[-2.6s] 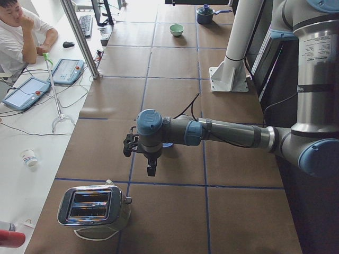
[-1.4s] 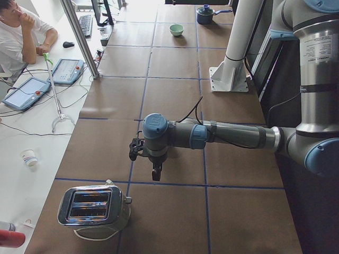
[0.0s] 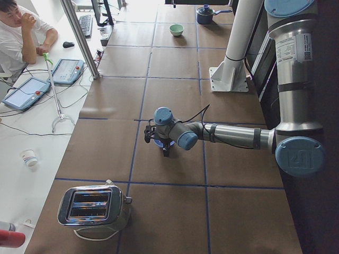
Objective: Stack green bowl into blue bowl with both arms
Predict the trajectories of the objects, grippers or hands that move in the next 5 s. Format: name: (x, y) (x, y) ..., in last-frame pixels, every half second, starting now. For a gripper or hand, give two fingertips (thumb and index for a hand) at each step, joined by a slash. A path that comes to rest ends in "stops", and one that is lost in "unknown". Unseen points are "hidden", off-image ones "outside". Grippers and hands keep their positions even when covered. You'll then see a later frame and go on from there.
blue bowl: (164, 142) (164, 136) (163, 130) hidden hidden hidden (169, 75) stops
left gripper: (166, 157)/(166, 150) (165, 149)/(165, 144) (163, 141)/(163, 138) (164, 106)/(164, 104) (167, 85)/(167, 83) (170, 82)/(170, 80) (171, 80)/(171, 77) (170, 77)/(170, 73) (169, 75)/(169, 70) stops
right gripper: (174, 7)/(174, 8) (175, 7)/(175, 9) (175, 8)/(175, 9) (175, 8)/(175, 10) (175, 8)/(175, 10) (175, 8)/(175, 10) (175, 10)/(175, 12) (174, 16)/(174, 18) (174, 21)/(174, 24) (176, 25)/(176, 28) (173, 29)/(173, 31)
hand on the left: (21, 17)/(23, 15) (20, 17)/(22, 14) (19, 17)/(20, 13) (17, 17)/(18, 13) (13, 18)/(16, 13) (10, 20)/(14, 14) (9, 21)/(13, 14) (13, 18)/(14, 13) stops

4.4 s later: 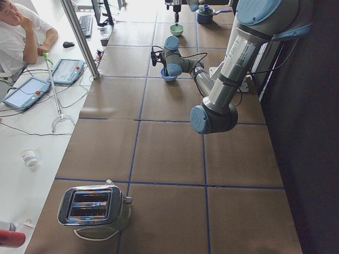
green bowl: (176, 30) (173, 34) (169, 37) hidden hidden hidden (169, 72) stops
left gripper: (169, 75)/(169, 70) (168, 74)/(168, 69) (168, 73)/(168, 69) (163, 68)/(163, 64) (158, 64)/(158, 60) (158, 64)/(158, 61) (158, 64)/(158, 61) (151, 90)/(152, 86) (145, 117)/(146, 112) (140, 142)/(142, 136) (146, 158)/(148, 153)
right gripper: (176, 25)/(176, 28) (173, 29)/(173, 31) (170, 32)/(170, 34) (170, 39)/(170, 41) (171, 47)/(171, 48) (171, 51)/(171, 53) (172, 55)/(172, 58) (171, 38)/(171, 40) (170, 21)/(170, 23) (170, 6)/(170, 7) (170, 4)/(170, 6)

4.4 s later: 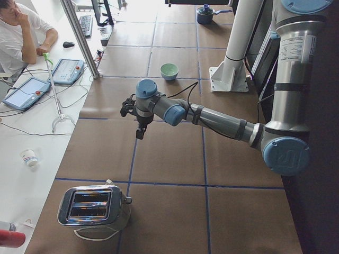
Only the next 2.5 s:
left gripper: (139, 139)/(141, 134) (145, 156)/(147, 151) (151, 173)/(152, 167) (154, 177)/(155, 172) stops

